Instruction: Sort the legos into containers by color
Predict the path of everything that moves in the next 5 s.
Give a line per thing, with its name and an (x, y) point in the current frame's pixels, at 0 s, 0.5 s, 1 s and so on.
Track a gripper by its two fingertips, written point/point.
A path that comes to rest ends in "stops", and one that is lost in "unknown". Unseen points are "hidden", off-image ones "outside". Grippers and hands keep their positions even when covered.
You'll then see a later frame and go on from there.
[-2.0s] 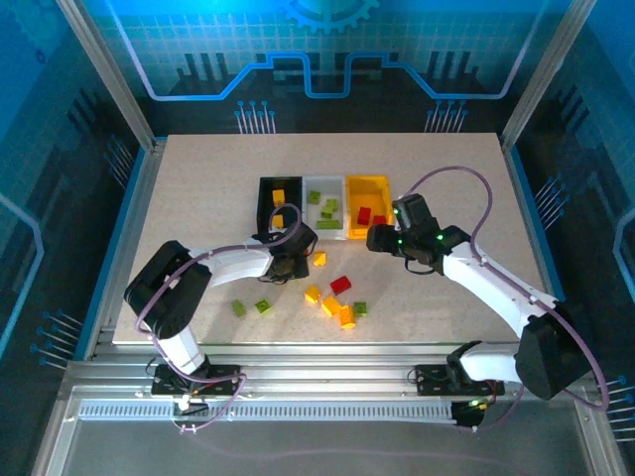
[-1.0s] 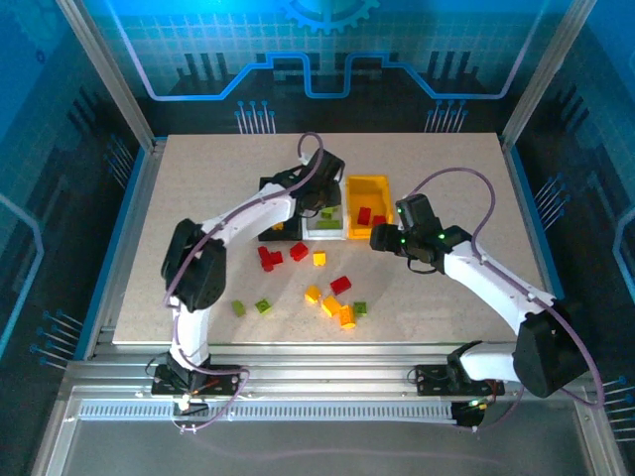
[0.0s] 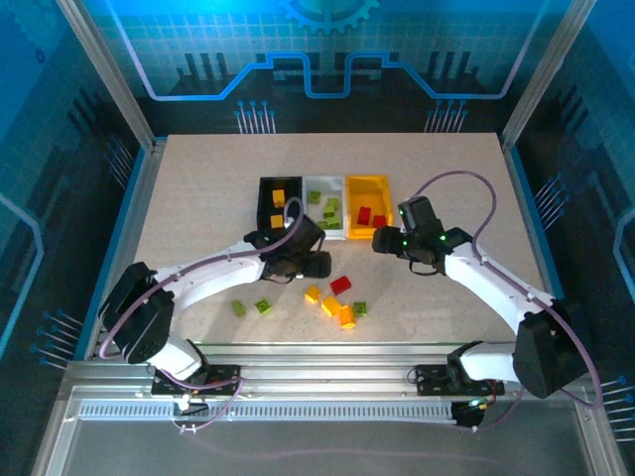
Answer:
small yellow lego brick: (313, 294) (313, 294) hidden hidden hidden hidden hidden hidden hidden (292, 220) (292, 220)
long red lego brick: (340, 285) (340, 285) (340, 285) (340, 285) (340, 285) (340, 285) (340, 285) (344, 285) (353, 287) (361, 282) (368, 247)
robot's left gripper: (296, 266)/(323, 267) (297, 290)/(322, 291) (297, 296)/(313, 297) (296, 291)/(306, 292) (275, 210)/(284, 208) (277, 196)/(292, 193) (276, 197)/(311, 190) (275, 243)/(310, 239) (264, 252)/(299, 247) (260, 252)/(295, 245) (252, 259)/(286, 251)
robot's right gripper: (379, 240)/(404, 245) (380, 241)/(404, 246) (382, 243)/(406, 248) (383, 243)/(407, 248) (382, 244)/(406, 249) (382, 245)/(407, 250) (371, 254)/(398, 256) (328, 282)/(355, 273) (344, 284)/(369, 275) (353, 285)/(373, 280) (367, 260)/(383, 259)

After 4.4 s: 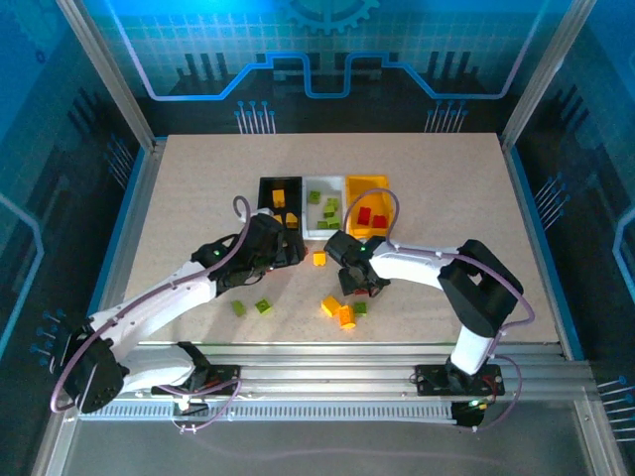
long red lego brick: (360, 289) (366, 254) (373, 220) (374, 204) stops
yellow lego brick: (330, 305) (330, 305) (330, 305) hidden hidden (327, 306) (324, 301) hidden hidden hidden (284, 207)
robot's left gripper: (261, 252)/(296, 246) (253, 255)/(287, 248) (252, 266)/(286, 259) (263, 274)/(297, 270) (315, 300)/(343, 309) (316, 301)/(340, 311) (319, 296)/(332, 301) (289, 235)/(303, 234) (270, 197)/(283, 194) (266, 196)/(293, 187) (258, 263)/(287, 257)
robot's right gripper: (353, 285)/(377, 278) (363, 275)/(379, 273) (364, 202)/(380, 203) (357, 192)/(383, 193) (369, 224)/(396, 225) (377, 226)/(404, 228) (378, 227)/(405, 230) (378, 227)/(405, 230) (378, 230)/(405, 233) (365, 240)/(393, 240) (367, 243)/(394, 243)

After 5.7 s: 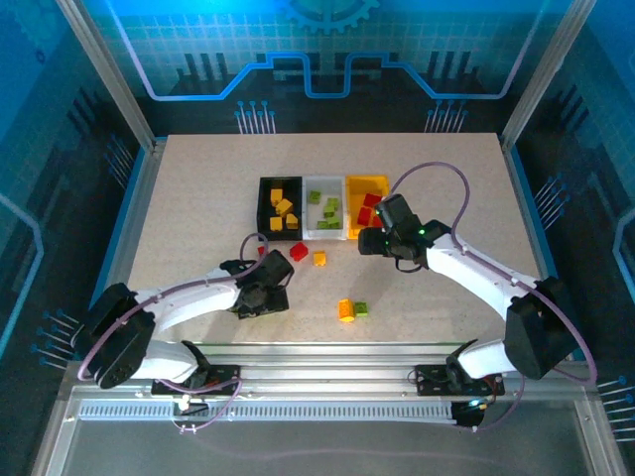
green lego brick: (263, 306) (262, 307) hidden hidden (312, 218) stops
green lego brick: hidden (234, 306) (234, 304) (234, 304) (234, 304) (234, 304) hidden hidden (322, 215) stops
robot's left gripper: (253, 309)/(278, 304) (256, 307)/(268, 305) (310, 227)/(321, 225) (310, 203)/(334, 201) (268, 234)/(299, 228) (216, 297)/(248, 286) (226, 303)/(244, 298) (232, 301)/(242, 298) (290, 226)/(300, 224) (319, 197)/(335, 195) (301, 200)/(336, 194)
robot's right gripper: (366, 242)/(393, 242) (368, 245)/(395, 245) (370, 242)/(397, 243) (371, 240)/(398, 241) (366, 242)/(393, 243) (340, 259)/(364, 254) (338, 261)/(361, 255) (340, 260)/(364, 254) (346, 254)/(371, 249) (353, 253)/(379, 249) (339, 263)/(365, 257)

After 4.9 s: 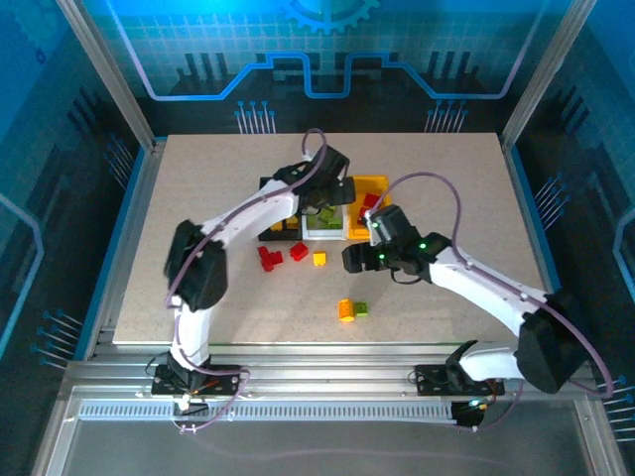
small yellow lego brick: (319, 258) hidden hidden hidden hidden (274, 213) stops
robot's left gripper: (310, 197)/(344, 192) (249, 261)/(284, 252) (224, 281)/(257, 267) (218, 288)/(252, 273) (221, 290)/(254, 275) (246, 271)/(269, 261) (261, 265)/(276, 260) (258, 269)/(270, 266) (259, 264)/(266, 262) (290, 263)/(297, 263) (365, 210)/(372, 210)
robot's right gripper: (348, 259)/(374, 254) (312, 262)/(336, 256) (317, 260)/(330, 257) (284, 221)/(296, 217) (267, 209)/(287, 204) (294, 221)/(316, 215) (310, 231)/(333, 226) (311, 228)/(333, 224) (311, 228)/(334, 224) (337, 226)/(360, 225) (384, 229)/(408, 232)

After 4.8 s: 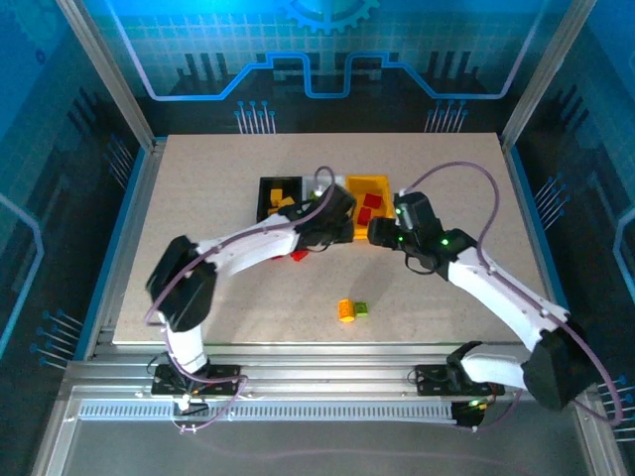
red lego brick: (299, 252) (299, 252) (299, 252) hidden (301, 254) (311, 266) hidden hidden hidden (365, 215) (364, 216)
robot's left gripper: (338, 231)/(346, 231) (366, 203)/(383, 202) (322, 228)/(352, 227) (286, 257)/(318, 256) (289, 244)/(320, 246) (306, 256)/(329, 259) (304, 263)/(327, 267) (312, 260)/(326, 262) (355, 195)/(369, 195) (353, 199)/(384, 198) (295, 229)/(330, 226)
robot's right gripper: (375, 228)/(399, 230) (387, 238)/(412, 241) (378, 242)/(404, 245) (365, 241)/(390, 242) (366, 241)/(391, 242) (366, 240)/(391, 241) (366, 240)/(392, 241) (373, 237)/(399, 239) (380, 234)/(406, 237) (378, 238)/(405, 240) (339, 297)/(362, 288)

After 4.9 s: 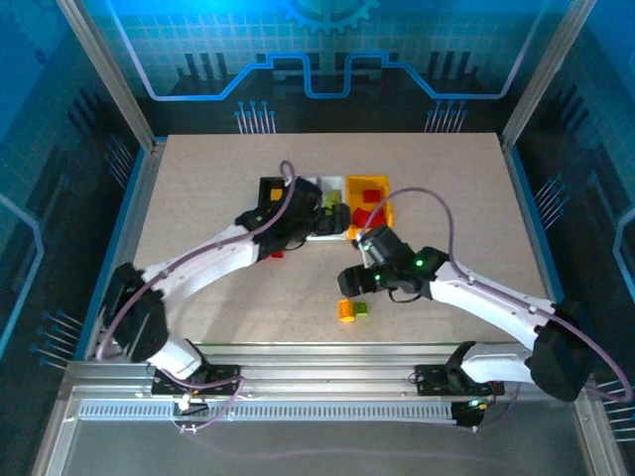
rounded yellow lego brick: (345, 310) hidden hidden (345, 310) (349, 314) hidden (279, 209) stops
robot's left gripper: (310, 218)/(344, 215) (250, 259)/(286, 253) (234, 260)/(269, 251) (232, 263)/(267, 254) (231, 263)/(266, 254) (228, 272)/(263, 262) (226, 280)/(260, 268) (226, 280)/(259, 268) (231, 283)/(263, 271) stops
robot's right gripper: (344, 283)/(368, 276) (332, 317)/(353, 304) (323, 322)/(343, 308) (336, 317)/(354, 305) (345, 311)/(354, 305) (311, 257)/(319, 252) (272, 202)/(281, 199) (282, 215)/(306, 208) (362, 297)/(389, 291) (360, 305)/(381, 300) (353, 283)/(364, 280)

